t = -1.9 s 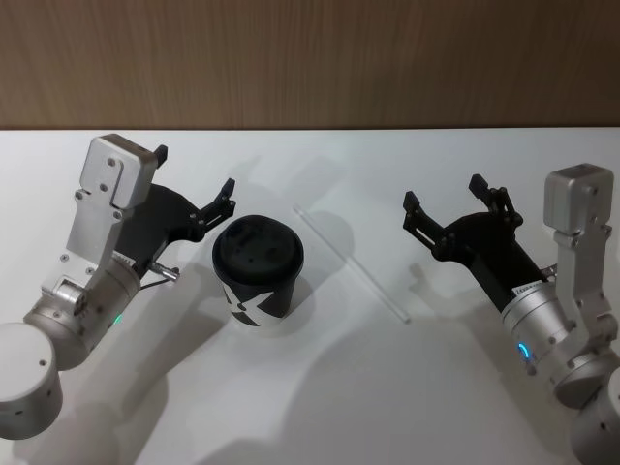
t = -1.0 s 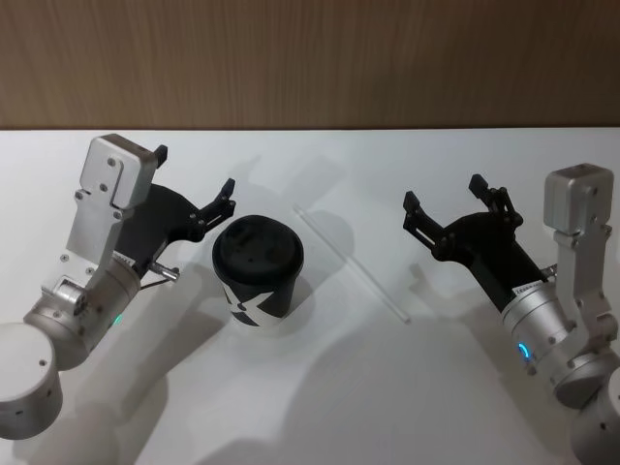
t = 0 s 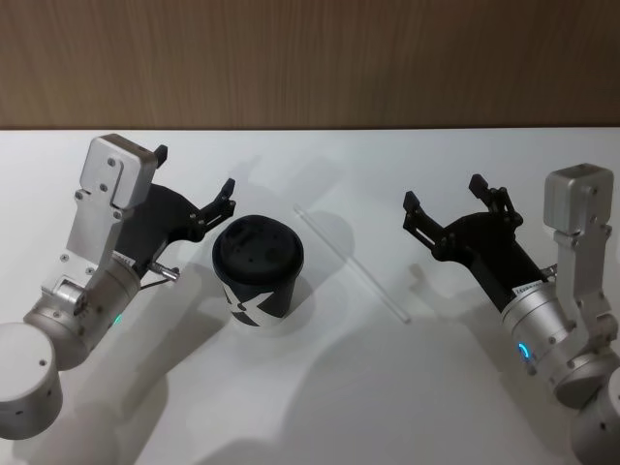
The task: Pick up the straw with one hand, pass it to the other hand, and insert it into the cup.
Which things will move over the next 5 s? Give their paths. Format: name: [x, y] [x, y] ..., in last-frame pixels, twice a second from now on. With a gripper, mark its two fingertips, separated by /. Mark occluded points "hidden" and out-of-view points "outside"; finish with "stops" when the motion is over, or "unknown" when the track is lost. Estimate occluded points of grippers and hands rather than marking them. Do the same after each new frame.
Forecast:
robot's right gripper: [411, 196]/[475, 178] [420, 190]/[484, 171] [439, 195]/[500, 172] [441, 224]/[501, 201] [424, 254]/[484, 228] [401, 283]/[460, 253] [385, 311]/[442, 277] [376, 324]/[430, 289] [373, 322]/[427, 288] [377, 319]/[430, 286] [380, 319]/[432, 286]

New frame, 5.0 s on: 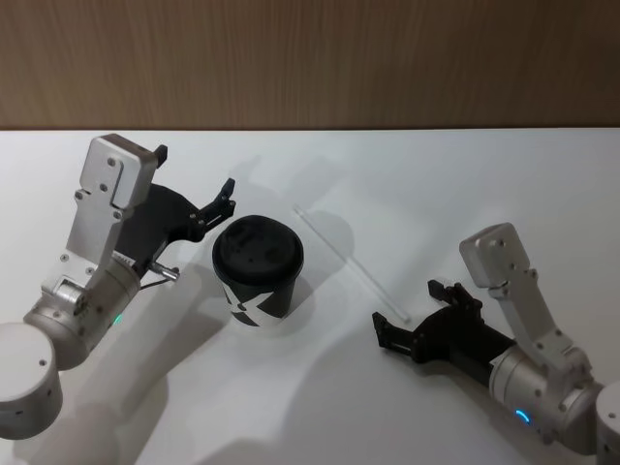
translucent white straw: [352, 264] [352, 264] [352, 264] [352, 264] [351, 264] [349, 263] [362, 221] [385, 151] [406, 78] [403, 64] [390, 55]
robot's left gripper: [164, 149]/[229, 182] [164, 149]/[229, 182] [164, 149]/[229, 182] [164, 149]/[229, 182] [164, 149]/[229, 182] [164, 149]/[229, 182] [164, 149]/[229, 182] [164, 149]/[229, 182] [165, 148]/[229, 181] [182, 129]/[247, 165] [206, 96]/[269, 131]
robot's right gripper: [379, 319]/[432, 286] [385, 317]/[425, 291] [389, 319]/[420, 299] [393, 319]/[418, 303] [397, 317]/[411, 308] [400, 316]/[402, 315] [406, 288]/[408, 287] [429, 225]/[431, 224] [452, 159]/[454, 159] [450, 139]/[452, 139] [434, 141]/[436, 140]

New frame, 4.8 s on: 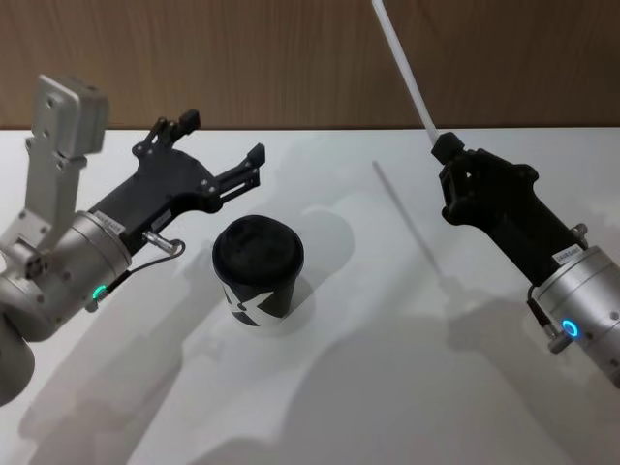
translucent white straw: [401, 55] [374, 55] [354, 56] [348, 58] stops
robot's left gripper: [197, 114]/[260, 149] [213, 65]/[274, 96] [227, 36]/[283, 57] [252, 37]/[299, 45] [267, 26]/[306, 23] [279, 27]/[312, 17] [296, 38]/[324, 24] [310, 42]/[335, 26] [321, 38]/[345, 22] [336, 34]/[357, 19] [346, 28]/[356, 22]
robot's right gripper: [442, 140]/[444, 139] [420, 141]/[422, 140] [403, 142]/[405, 141] [401, 145]/[403, 144] [401, 150]/[403, 149] [406, 153]/[408, 152] stops

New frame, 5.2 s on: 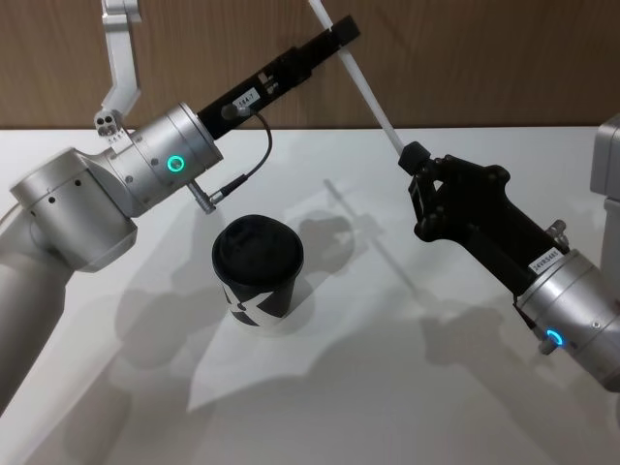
translucent white straw: [350, 61] [345, 62] [335, 63] [308, 65] [279, 74] [266, 93] [253, 111] [248, 127] [254, 139] [261, 151] [268, 172]
robot's left gripper: [347, 28]/[353, 25] [347, 28]/[349, 27] [341, 26]/[342, 25] [316, 34]/[318, 34] [282, 59]/[284, 60] [269, 82]/[271, 83] [262, 104]/[264, 105] [261, 120]/[263, 121] [268, 133]/[270, 134] [276, 140]/[277, 141] [281, 141]/[293, 151]
robot's right gripper: [407, 150]/[409, 149] [401, 150]/[412, 144] [383, 156]/[424, 134] [371, 164]/[437, 129] stops

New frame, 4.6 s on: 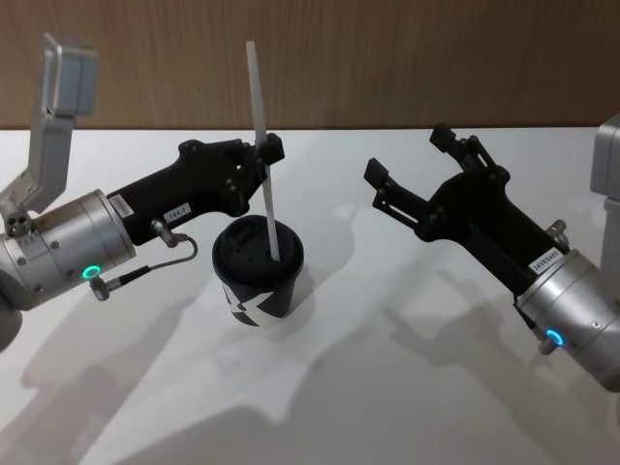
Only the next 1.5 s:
translucent white straw: [263, 153] [270, 177] [277, 201] [284, 226]
robot's left gripper: [277, 141]/[279, 143] [281, 141]/[296, 154] [258, 130]/[298, 161] [189, 103]/[246, 143]

